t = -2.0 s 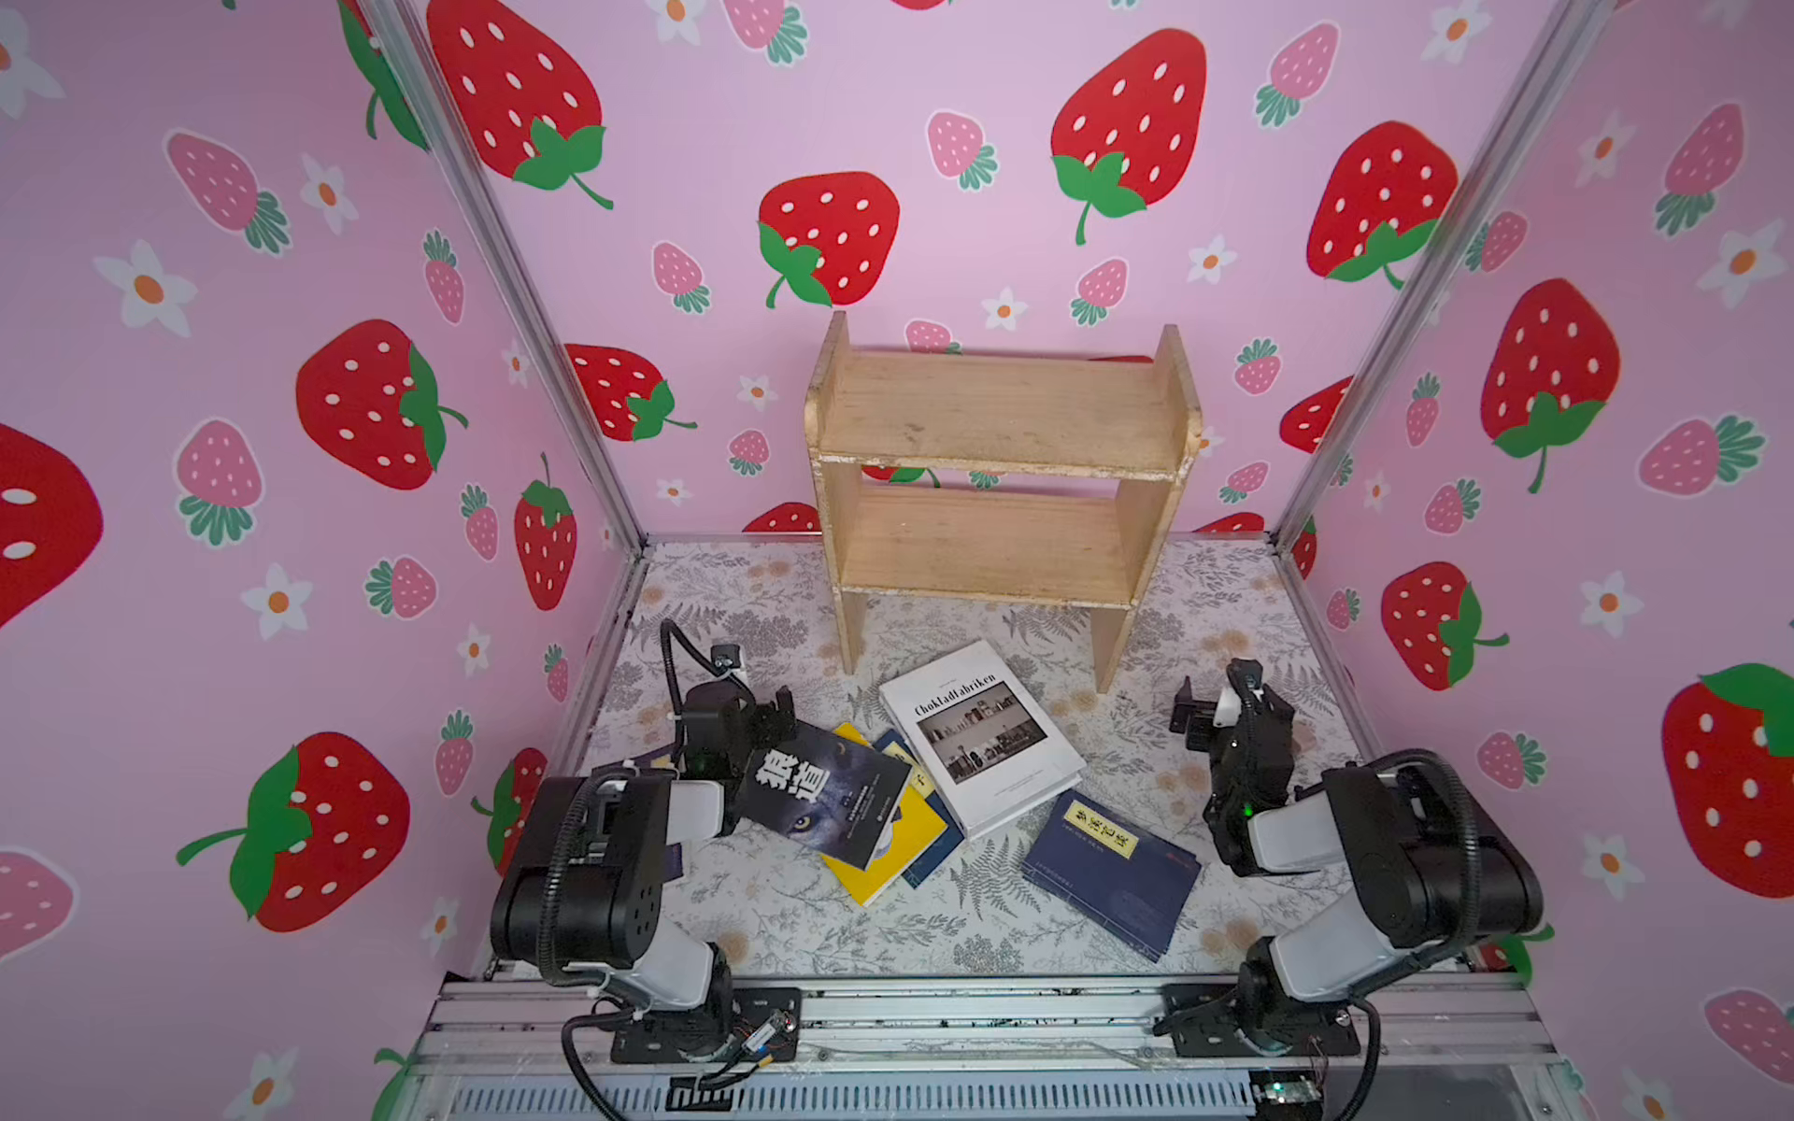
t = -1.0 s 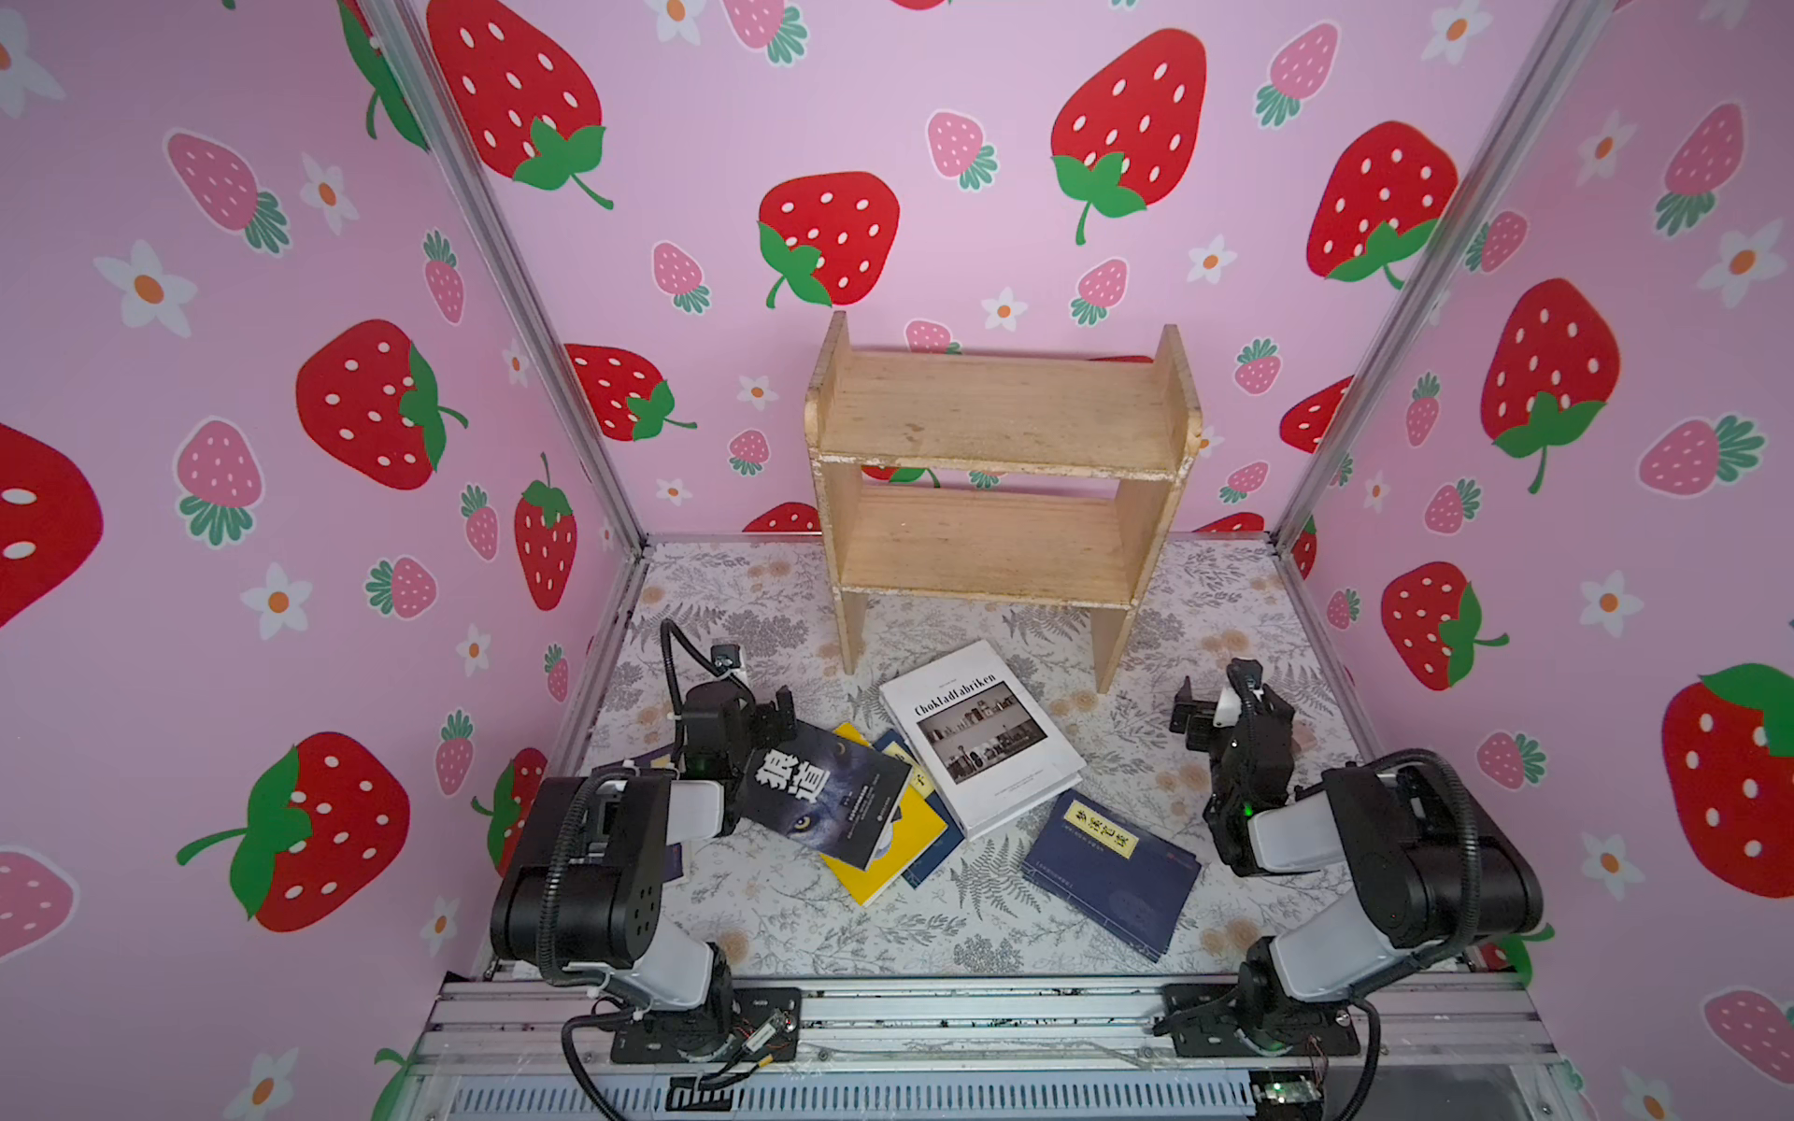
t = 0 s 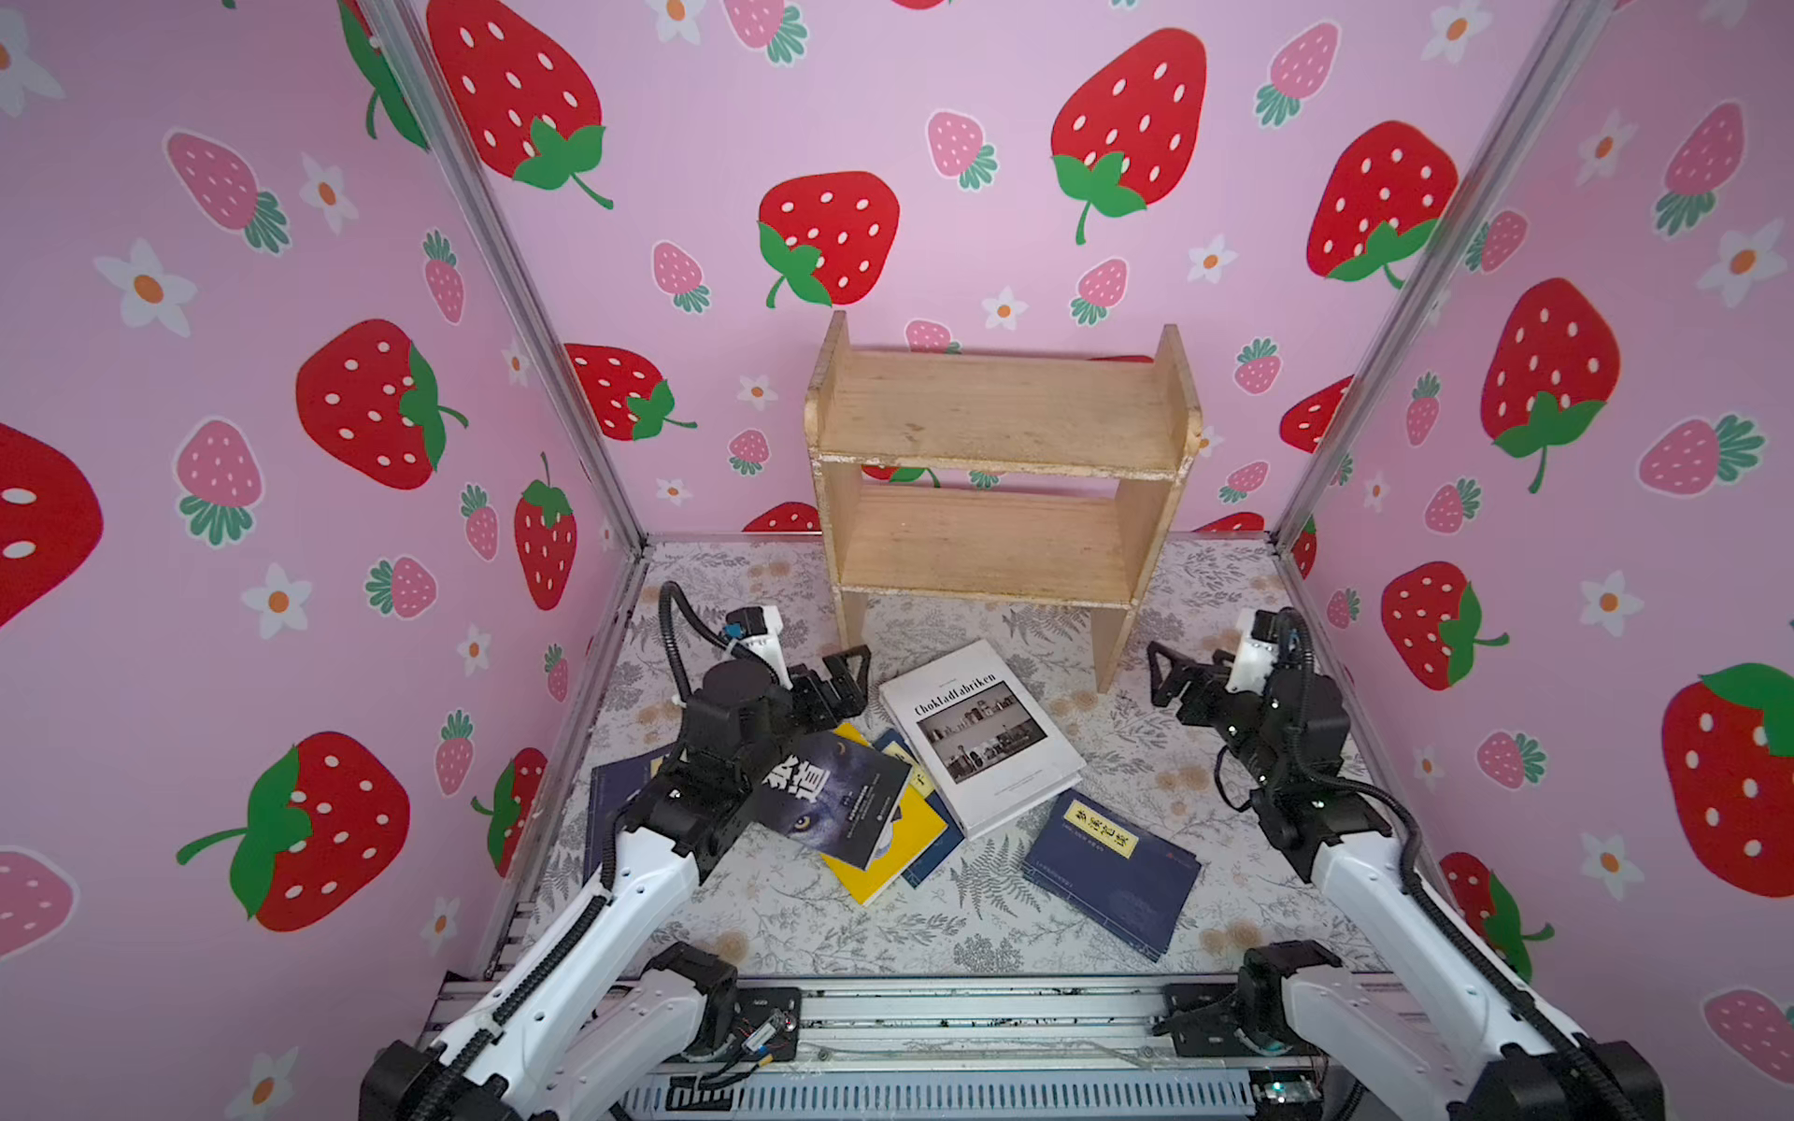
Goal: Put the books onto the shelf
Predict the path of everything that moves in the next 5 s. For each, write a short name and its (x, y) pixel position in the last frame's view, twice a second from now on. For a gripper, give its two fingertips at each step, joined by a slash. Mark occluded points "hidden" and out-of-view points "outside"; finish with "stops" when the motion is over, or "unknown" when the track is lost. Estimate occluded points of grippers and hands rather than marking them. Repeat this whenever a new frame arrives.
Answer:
white book with photo cover: (981, 737) (981, 737) (981, 737) (981, 735) (979, 727) (974, 724) (967, 719) (951, 730) (930, 716) (942, 604) (945, 543)
robot's left gripper: (808, 669)/(866, 652) (895, 745)/(940, 714) (877, 722)/(930, 694) (892, 725)/(942, 697) (919, 716)/(958, 685) (921, 703)/(954, 673) (930, 715)/(959, 693) (921, 721)/(938, 709) (881, 712)/(897, 701) (909, 609)/(923, 596) (921, 543)/(933, 527)
robot's right gripper: (1151, 640)/(1207, 650) (1031, 695)/(1067, 698) (1017, 679)/(1070, 686) (997, 709)/(1043, 710) (984, 715)/(1024, 715) (979, 699)/(1017, 699) (971, 695)/(1003, 697) (976, 687)/(1008, 689) (1020, 662)/(1053, 661) (1066, 636)/(1099, 646) (1058, 603)/(1092, 622)

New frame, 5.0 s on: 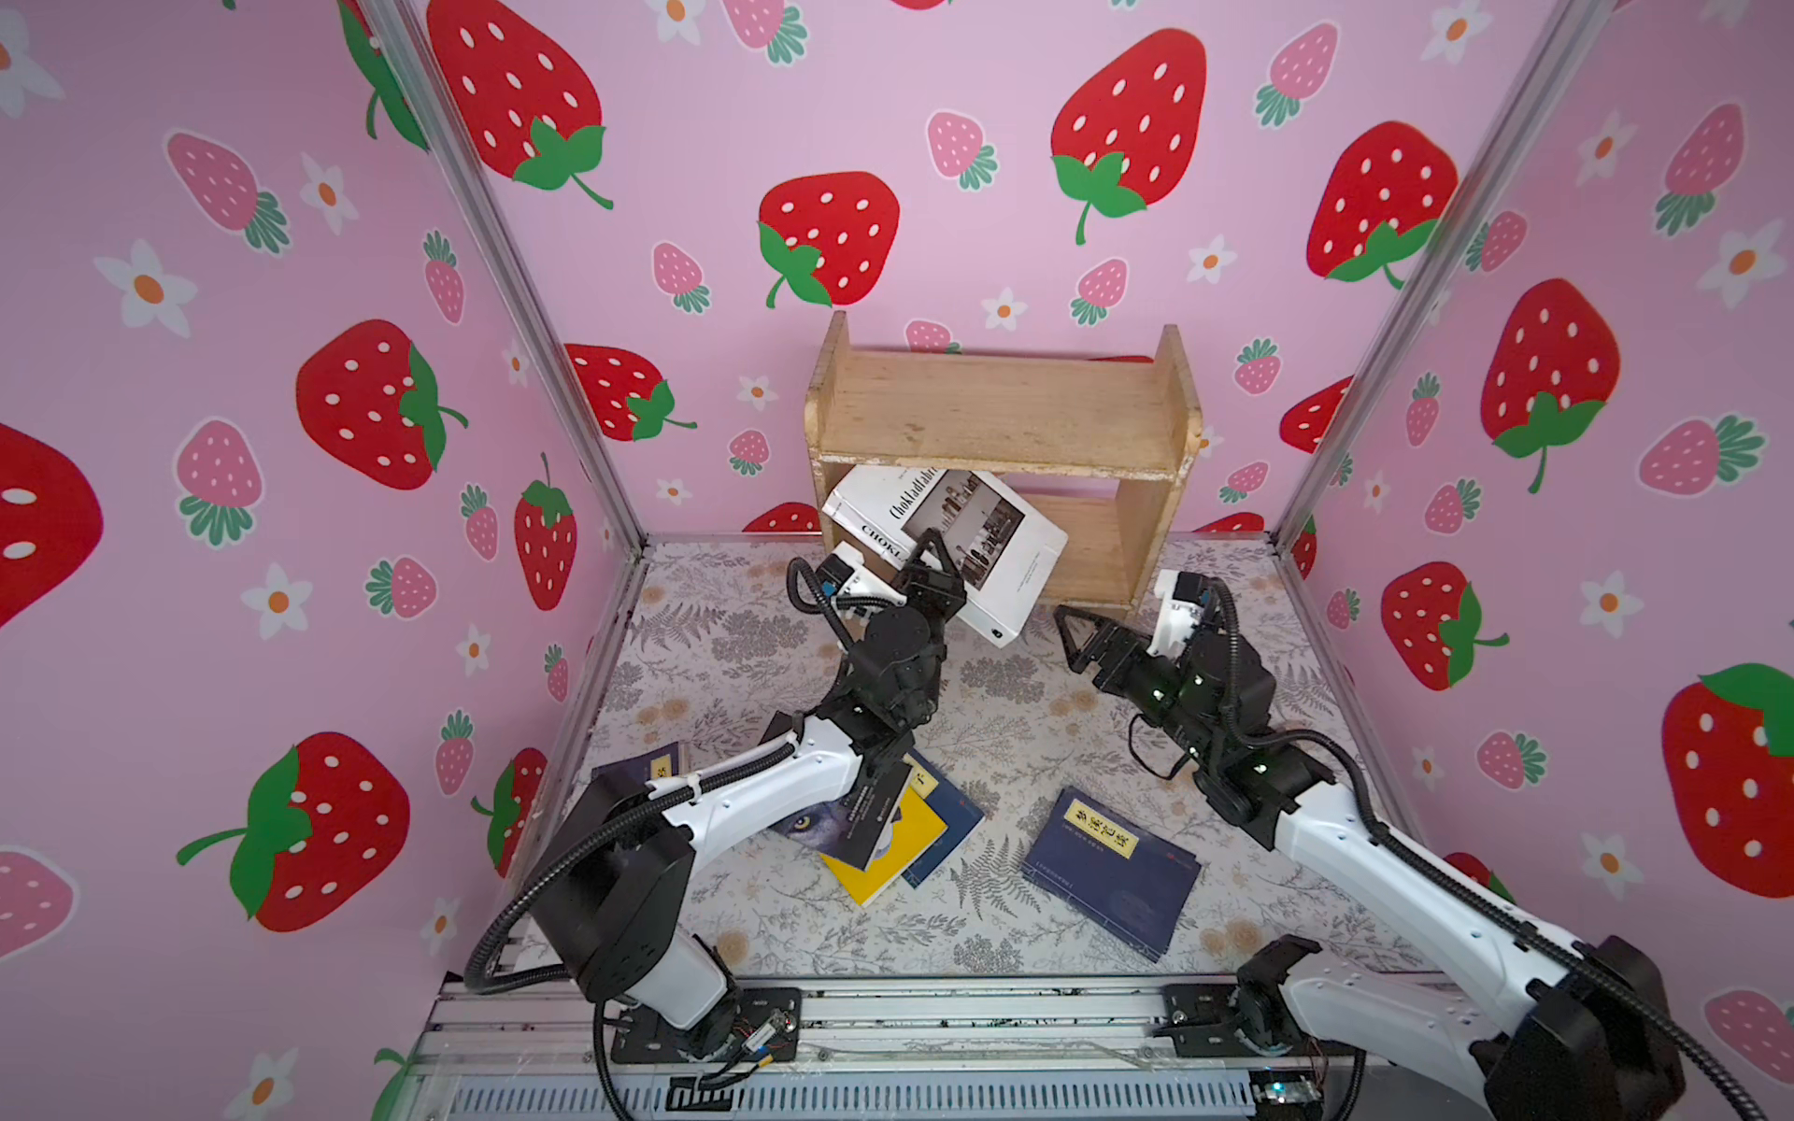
white book with photo cover: (945, 544) (947, 530) (943, 525) (940, 526) (939, 529) (939, 532) (941, 532) (942, 532) (971, 532) stops
wooden shelf: (998, 493) (998, 493) (998, 493) (998, 493) (998, 493) (998, 493) (998, 493) (1000, 493) (1034, 495) stops
robot's left gripper: (921, 546)/(933, 531) (933, 536)/(944, 520) (933, 552)/(952, 520) (925, 575)/(957, 528) (849, 623)/(901, 580) (766, 584)/(830, 565) (800, 555)/(856, 544) (833, 546)/(876, 537) (864, 544)/(908, 535) (857, 561)/(913, 555) (850, 587)/(906, 579)
robot's right gripper: (1060, 604)/(1093, 623) (1039, 566)/(1077, 581) (1025, 557)/(1061, 574) (1024, 547)/(1056, 565) (1027, 540)/(1057, 560) (1025, 539)/(1061, 554) (998, 531)/(1035, 540) (992, 525)/(1026, 534) (1021, 520)/(1056, 530) (1038, 527)/(1074, 532) (1045, 546)/(1067, 551)

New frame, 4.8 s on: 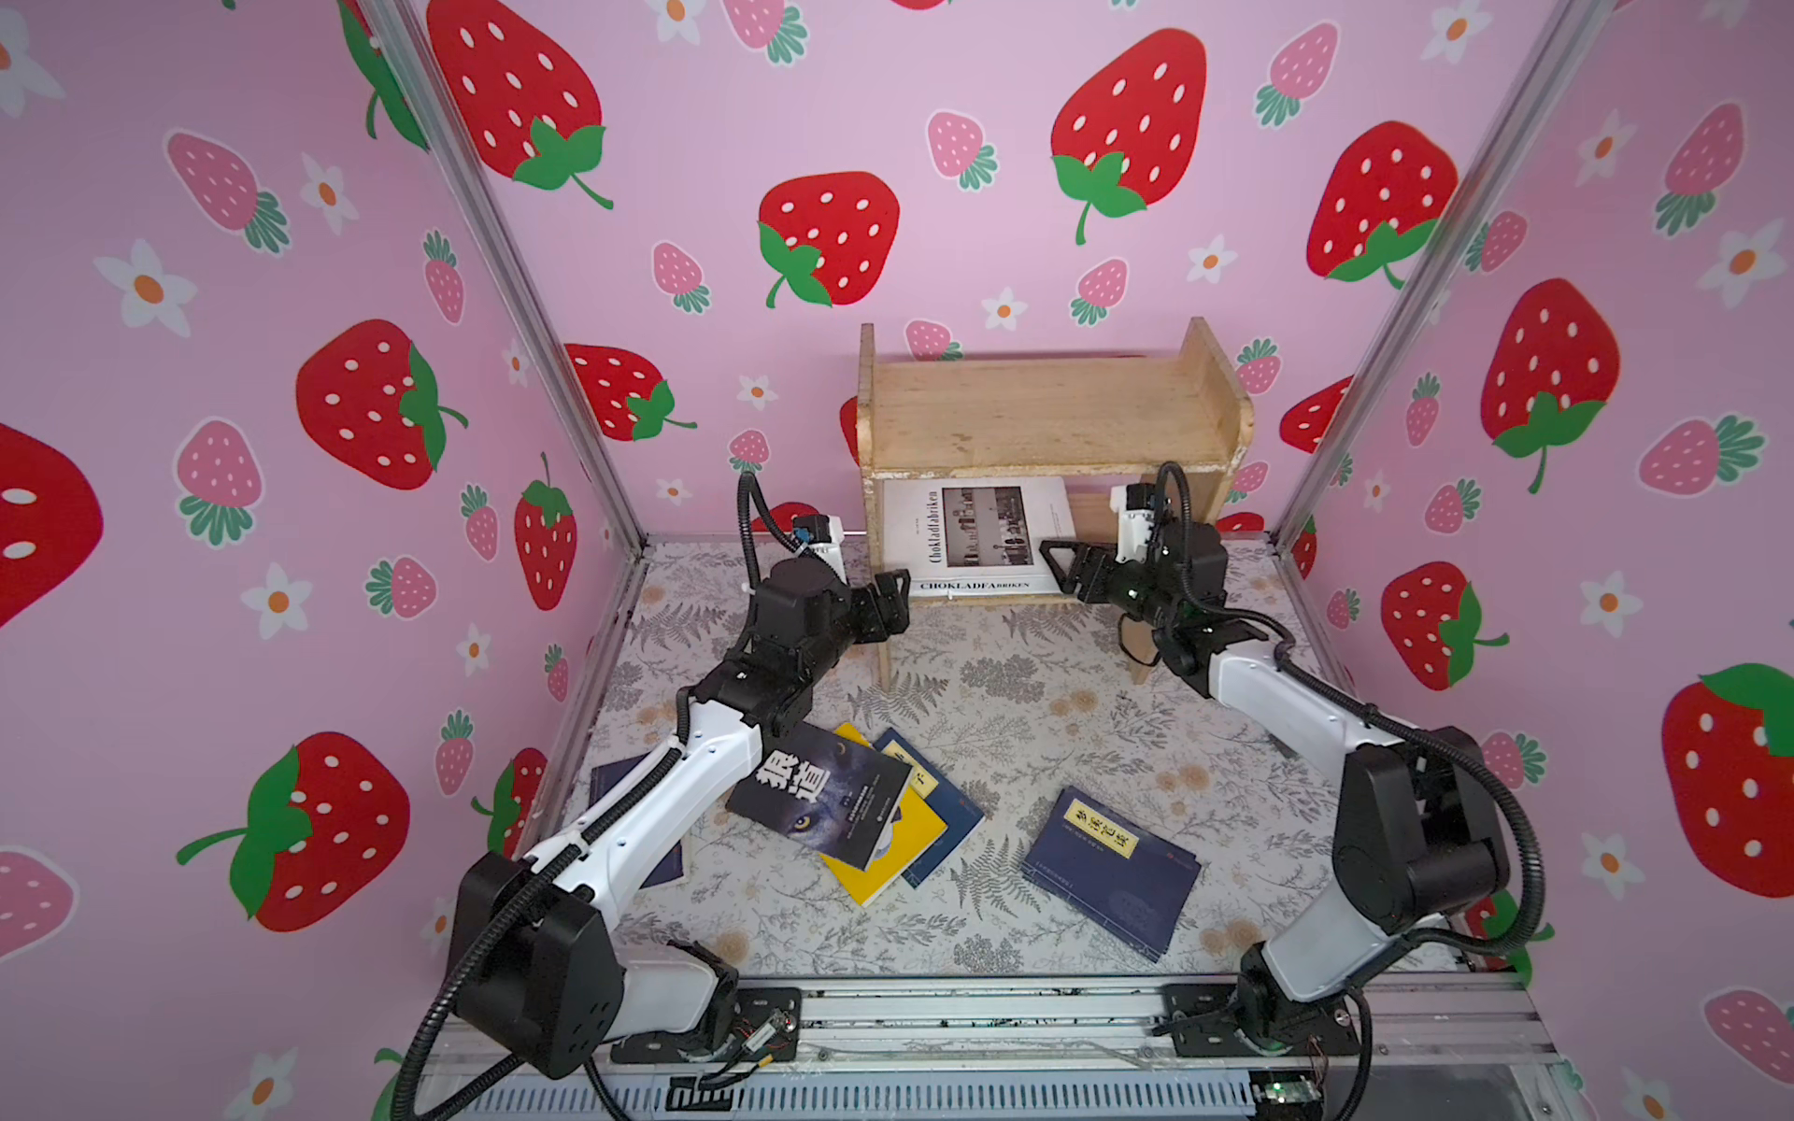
robot's left gripper: (851, 582)/(907, 575) (850, 594)/(905, 586) (844, 599)/(900, 590) (826, 601)/(883, 589) (823, 603)/(880, 591) (767, 659)/(835, 635) (751, 817)/(805, 768) (772, 861)/(805, 803) (771, 837)/(797, 788) (776, 822)/(796, 788) (775, 818)/(795, 786)
robot's right gripper: (1041, 539)/(1068, 543) (1056, 549)/(1069, 554) (1067, 544)/(1071, 546) (1070, 544)/(1072, 545) (1064, 547)/(1075, 553) (1087, 540)/(1120, 550) (1009, 673)/(1054, 660) (861, 725)/(902, 701) (831, 747)/(858, 732) (825, 752)/(845, 741) (820, 759)/(838, 748)

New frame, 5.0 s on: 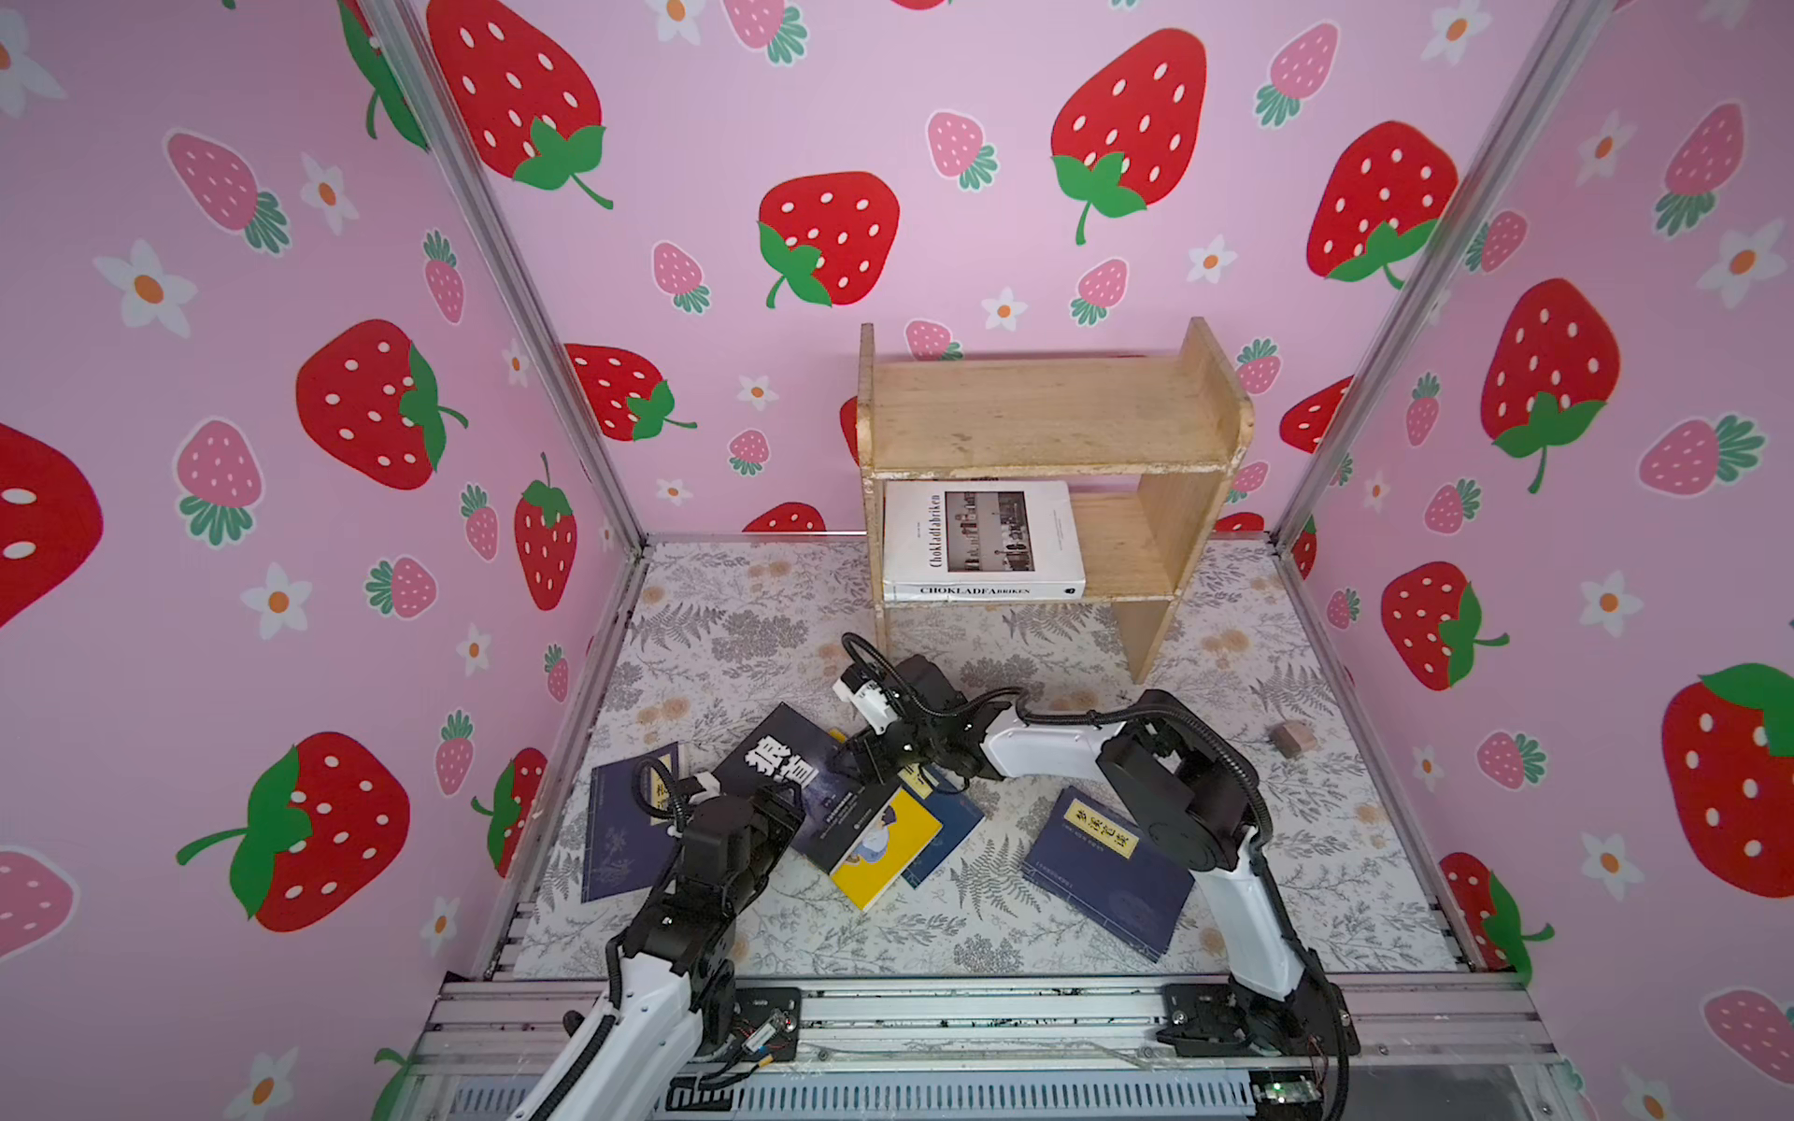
dark book with wolf cover: (804, 788) (793, 792) (788, 787) (782, 717) (763, 520) (898, 424) (966, 356) (994, 355) (1021, 385) (1047, 419) (1073, 452)
robot's left gripper: (775, 817)/(795, 785) (769, 816)/(796, 777) (780, 807)/(787, 797) (785, 755)/(790, 749) (758, 536)/(764, 534) (890, 401)/(895, 399) (957, 386)/(962, 385) (987, 393)/(992, 392) (1012, 407)/(1018, 406) (994, 438)/(1019, 432) (877, 466)/(915, 454)
robot's right gripper: (819, 760)/(837, 749) (807, 772)/(824, 761) (804, 771)/(820, 761) (809, 702)/(839, 683) (1000, 531)/(1048, 516) (1035, 522)/(1041, 502) (1035, 508)/(1018, 488) (1037, 482)/(1021, 475) (1044, 469)/(1037, 467) (1044, 484)/(1041, 484) (1093, 522)/(1093, 521)

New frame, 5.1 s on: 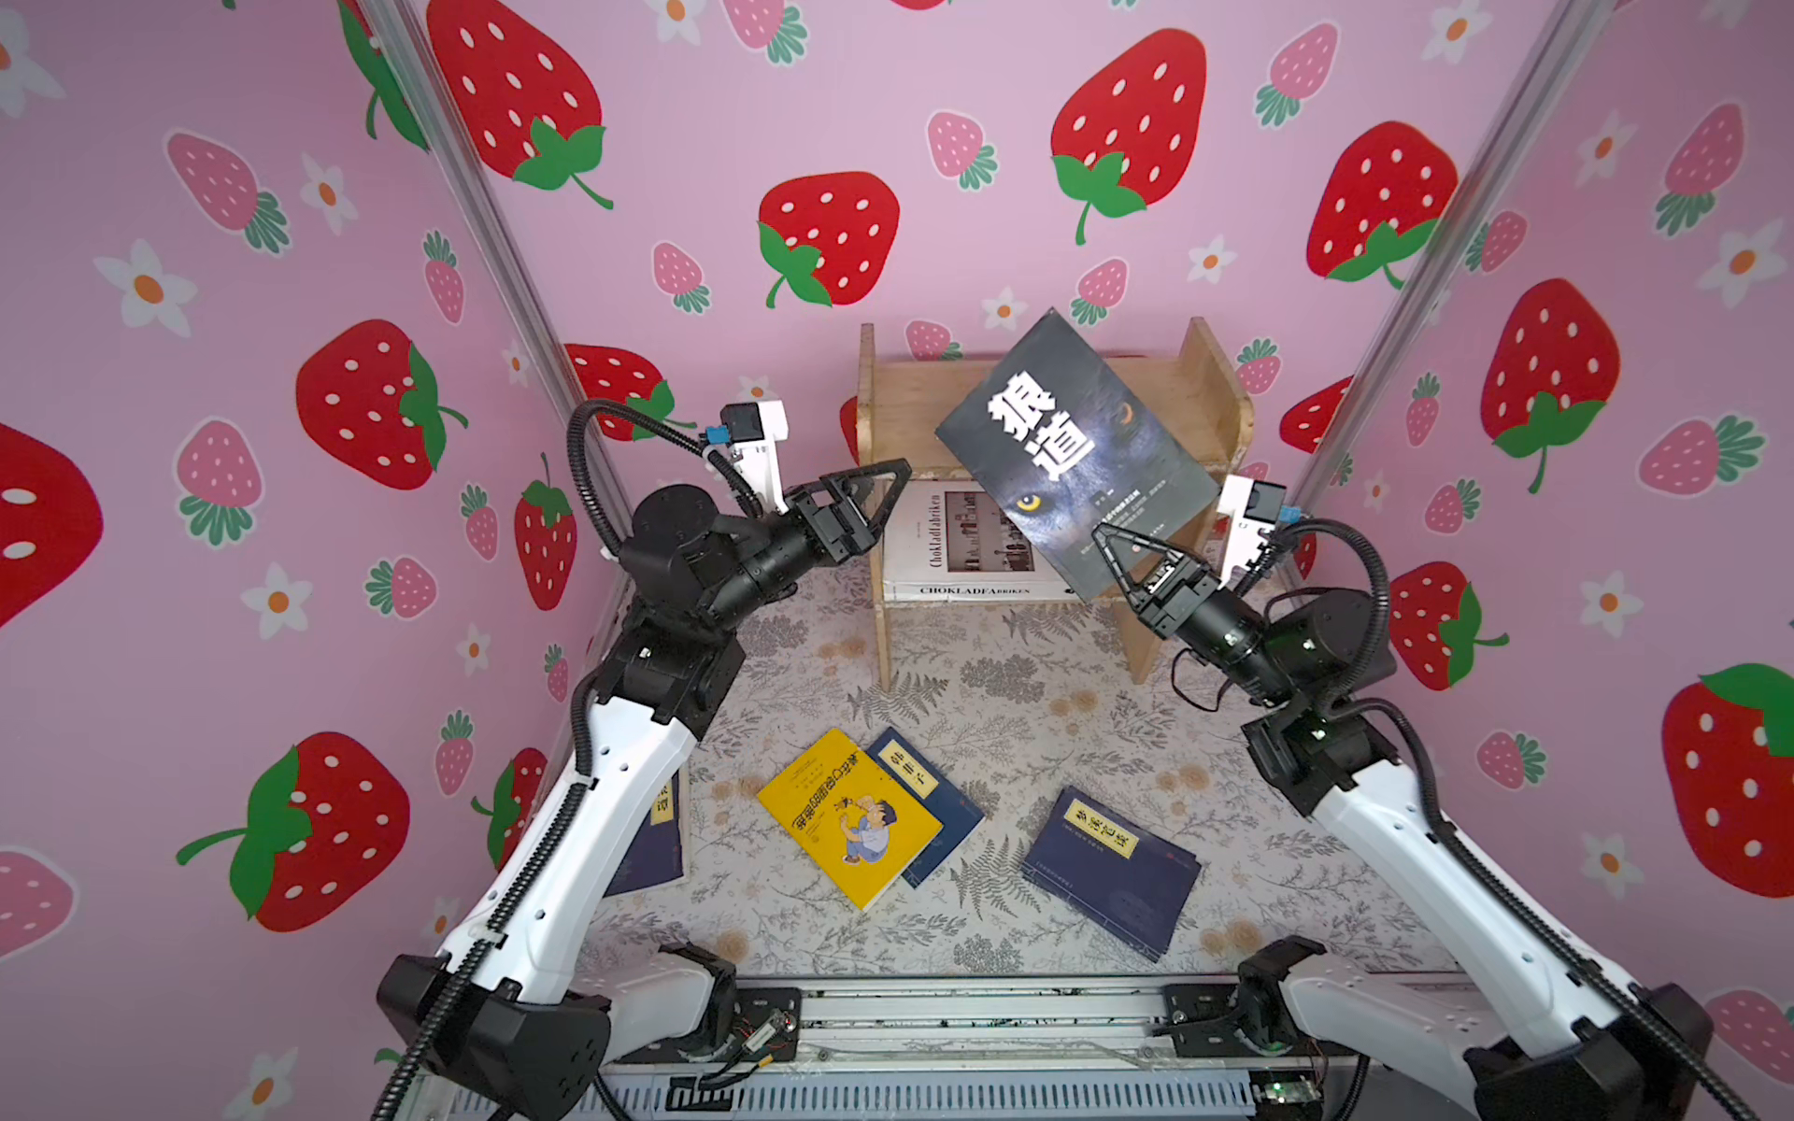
dark book with wolf cover: (1076, 457) (1040, 560) (1023, 577) (1006, 597) (1000, 581) (995, 563) (988, 549) (980, 540) (973, 531) stops
robot's left gripper: (874, 479)/(910, 470) (920, 577)/(943, 576) (932, 564)/(944, 563) (928, 580)/(931, 578) (920, 585)/(923, 582) (931, 567)/(934, 563) (905, 563)/(930, 539) (811, 564)/(843, 533) (800, 592)/(833, 559) stops
robot's right gripper: (1100, 533)/(1101, 533) (1084, 619)/(1084, 618) (1069, 633)/(1068, 633) (1062, 622)/(1060, 630) (1055, 629)/(1053, 644) (1059, 616)/(1058, 622) (1057, 568)/(1057, 572) (1049, 560)/(1049, 564) (1035, 544)/(1035, 549) stops

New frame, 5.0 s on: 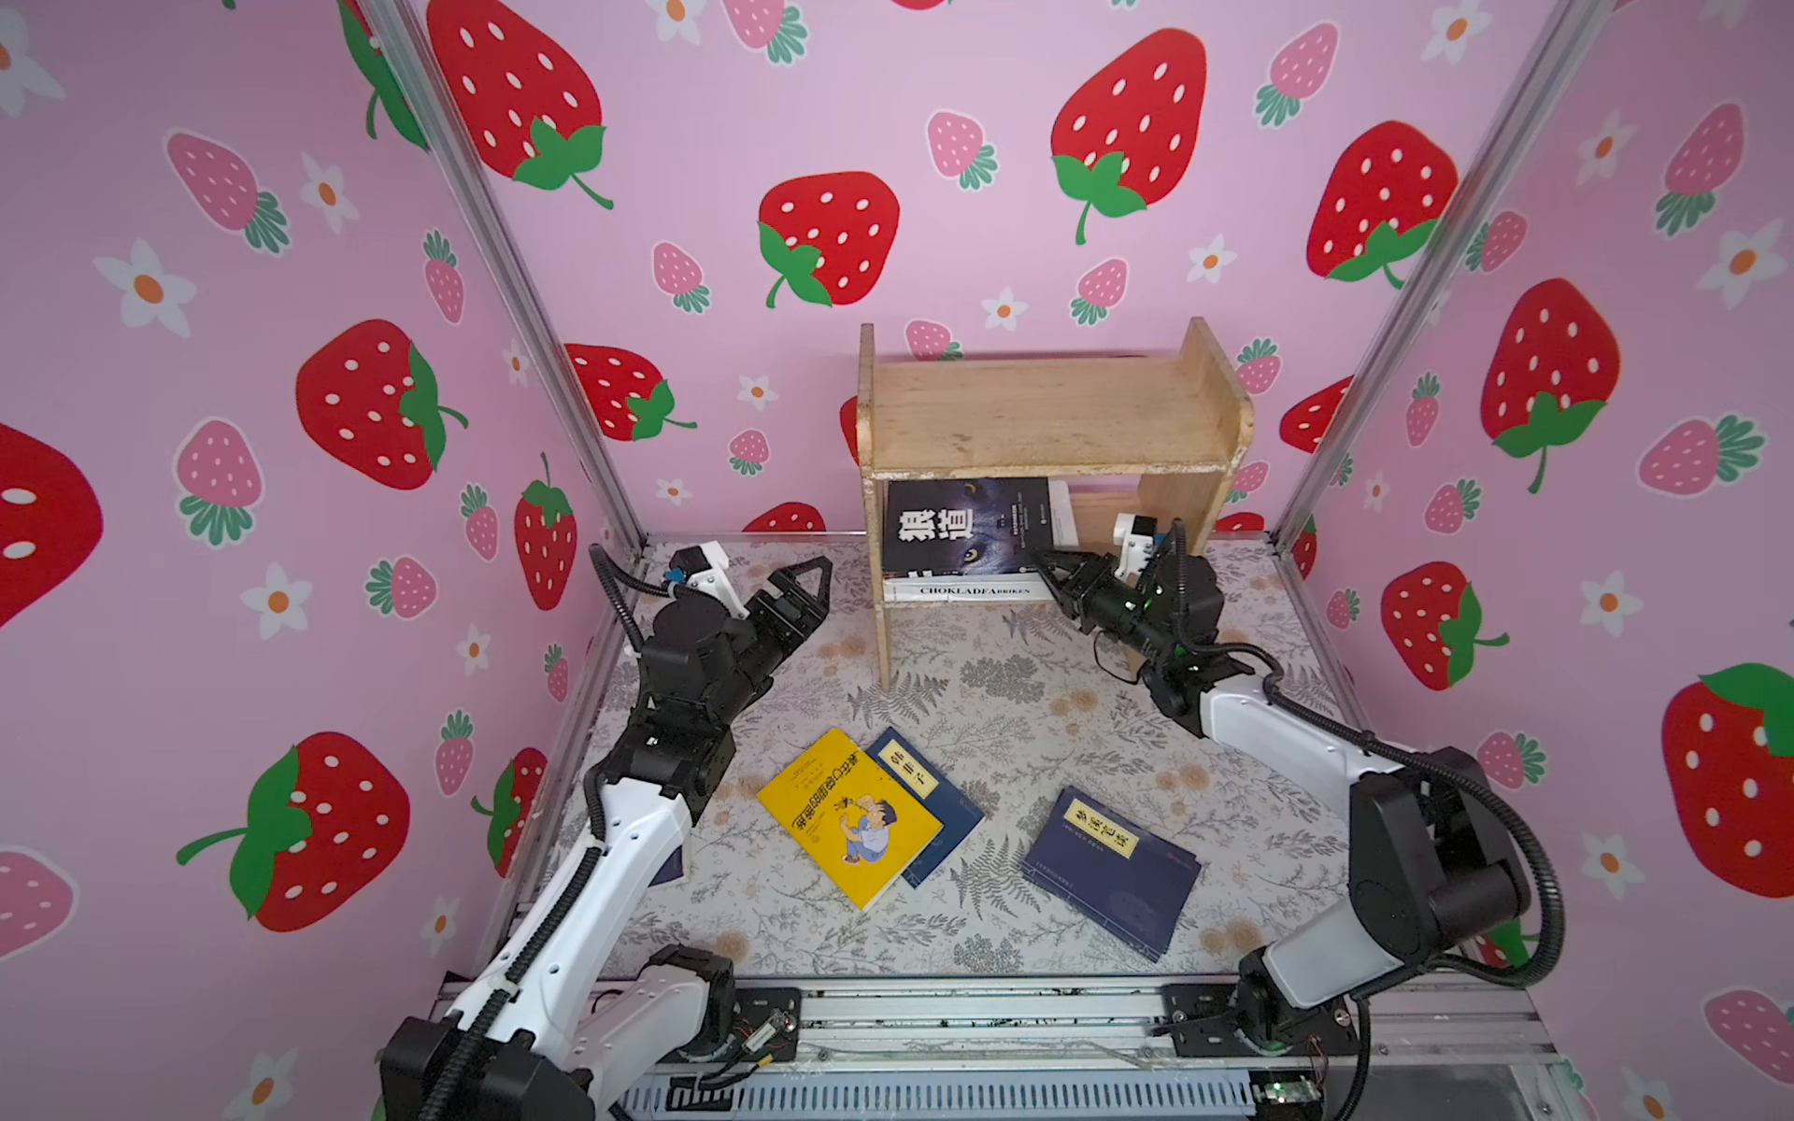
robot's left gripper: (794, 597)/(825, 562) (800, 601)/(830, 566) (800, 607)/(830, 571) (799, 610)/(829, 575) (799, 611)/(830, 576) (827, 681)/(876, 654) (821, 793)/(878, 762) (780, 867)/(828, 817) (790, 855)/(833, 803) (795, 836)/(838, 786) (793, 819)/(839, 773)
robot's right gripper: (1031, 549)/(1032, 554) (1030, 547)/(1030, 552) (1026, 553)/(1030, 563) (1023, 541)/(1043, 559) (1043, 548)/(1071, 563) (1058, 584)/(1107, 592) (1046, 731)/(1092, 741) (907, 740)/(948, 731) (865, 769)/(900, 757) (889, 759)/(930, 746) (874, 774)/(909, 762)

